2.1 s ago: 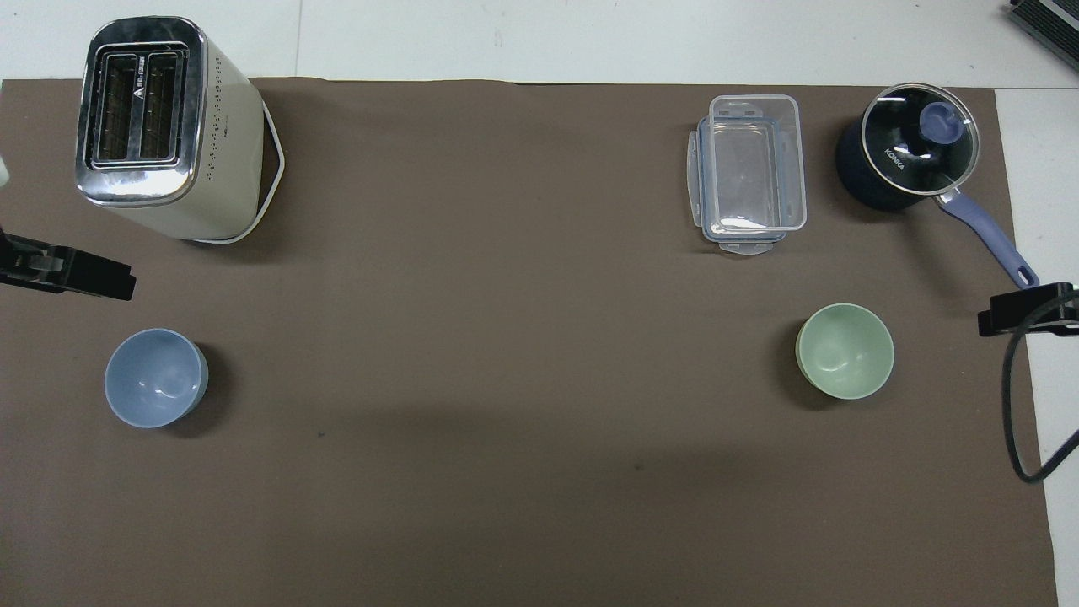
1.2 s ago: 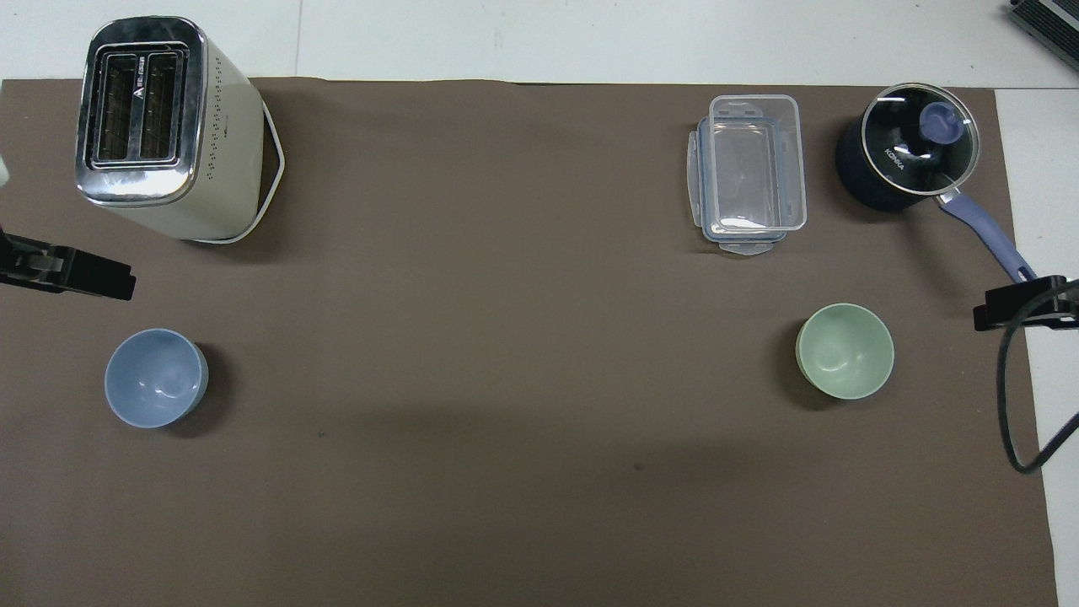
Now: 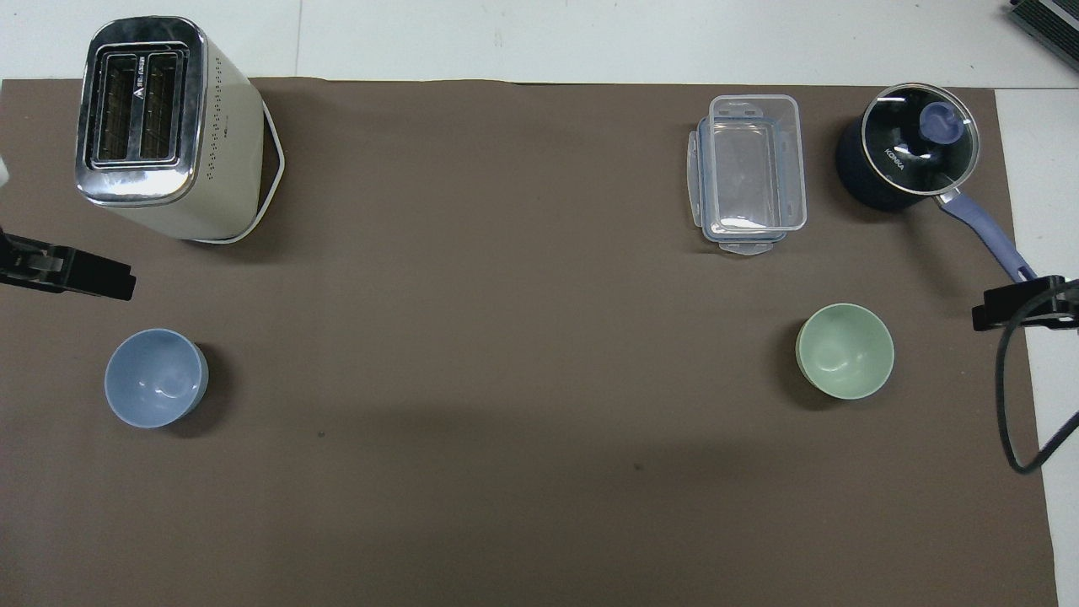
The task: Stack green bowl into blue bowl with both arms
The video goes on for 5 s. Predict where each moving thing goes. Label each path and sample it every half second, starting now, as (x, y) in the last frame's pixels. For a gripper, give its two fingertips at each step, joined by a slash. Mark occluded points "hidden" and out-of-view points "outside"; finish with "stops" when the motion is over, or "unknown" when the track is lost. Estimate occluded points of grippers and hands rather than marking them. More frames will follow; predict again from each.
blue bowl: (155, 378) (155, 378) (155, 378) (155, 378) (155, 378) (155, 378) (155, 378) (155, 378) (157, 376) (175, 372) (283, 372)
robot's left gripper: (118, 281)/(17, 267) (117, 280)/(15, 266) (116, 279)/(15, 265) (126, 284)/(27, 270) (89, 311)/outside (96, 336)/(22, 321) (109, 363)/(48, 350) (144, 368)/(103, 361) (135, 366)/(124, 364) (126, 357)/(124, 356) (240, 350)/(237, 349)

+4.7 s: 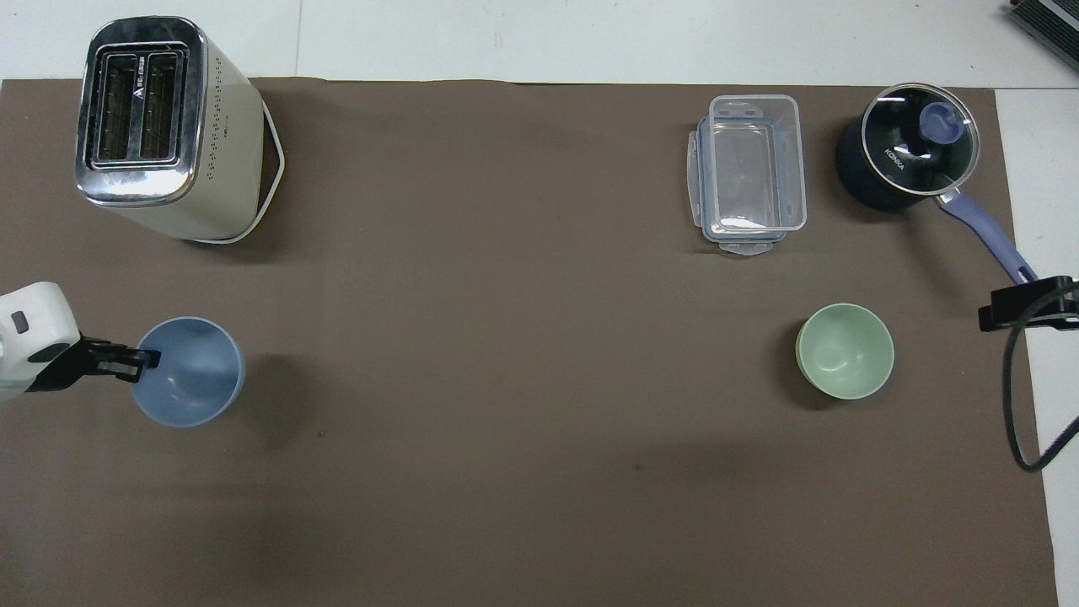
blue bowl: (187, 371) (354, 373) (485, 399) (544, 416) (570, 425) stops
green bowl: (845, 351) (845, 351) (845, 351) (845, 351) (845, 351) (845, 351) (845, 351) (845, 351) (845, 351) (838, 334) (846, 309)
robot's left gripper: (151, 352)/(148, 352) (314, 358)/(311, 357) (443, 386)/(441, 385) (520, 412)/(517, 412) (544, 409)/(515, 408) (491, 376)/(427, 371) (370, 334)/(300, 323) (224, 280)/(140, 266) (72, 272)/outside (79, 262)/outside (87, 263)/outside
robot's right gripper: outside/(989, 319) outside/(990, 314) outside/(989, 310) outside/(983, 309) (1077, 317)/(981, 311) (1013, 300)/(929, 294) (940, 303)/(872, 301) (913, 323)/(853, 324) (902, 332)/(856, 334) (879, 329)/(875, 329) (890, 302)/(887, 303)

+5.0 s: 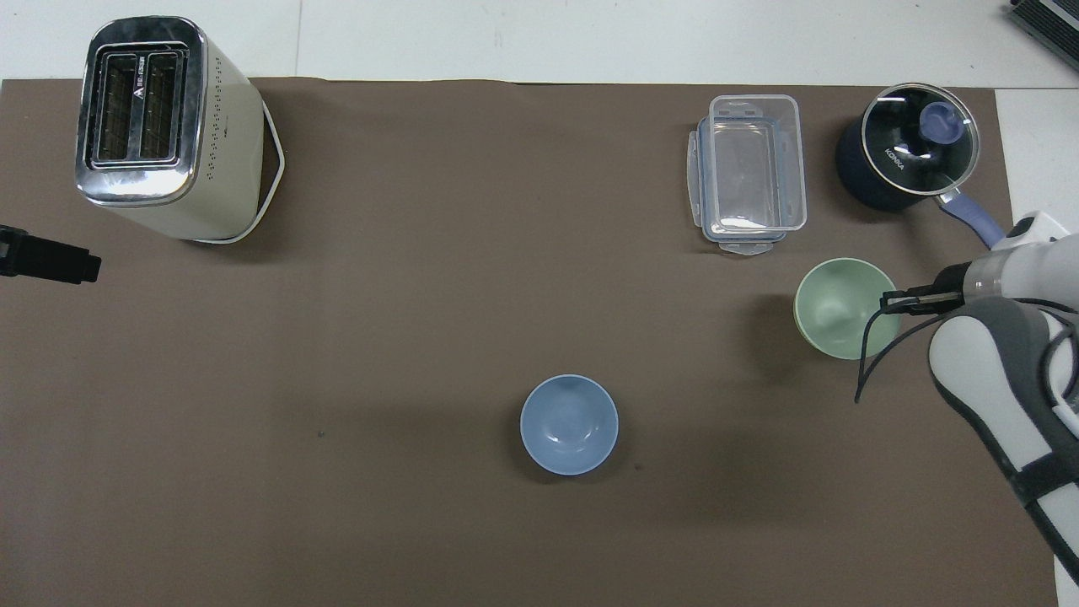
green bowl: (846, 309) (797, 307) (722, 317) (625, 352) (577, 392) (569, 413) (569, 421) stops
robot's right gripper: (890, 302)/(887, 303) (852, 296)/(848, 296) (770, 305)/(766, 305) (668, 348)/(665, 348) (630, 396)/(626, 396) (613, 413)/(610, 413) (618, 415)/(614, 416) (619, 417)/(615, 417) (619, 417)/(615, 417) (621, 417)/(613, 417) (636, 400)/(602, 404)

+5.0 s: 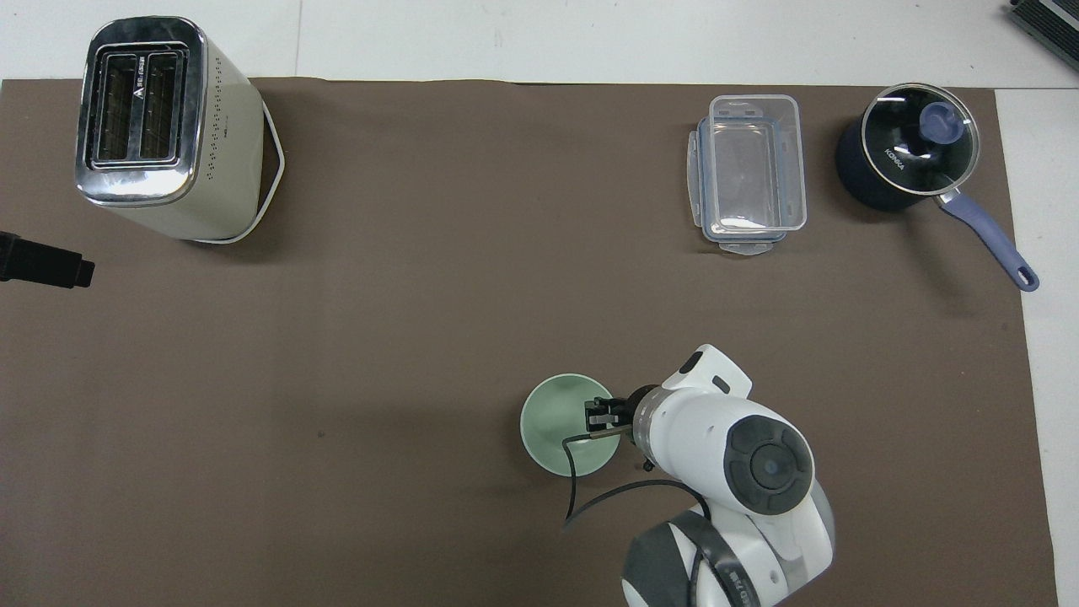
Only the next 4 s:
robot's right gripper: (636, 400)/(602, 404) (697, 337)/(628, 342) (831, 284)/(752, 288) (963, 270)/(875, 266) outside/(1004, 286) outside/(1017, 321) outside/(1010, 330) stops

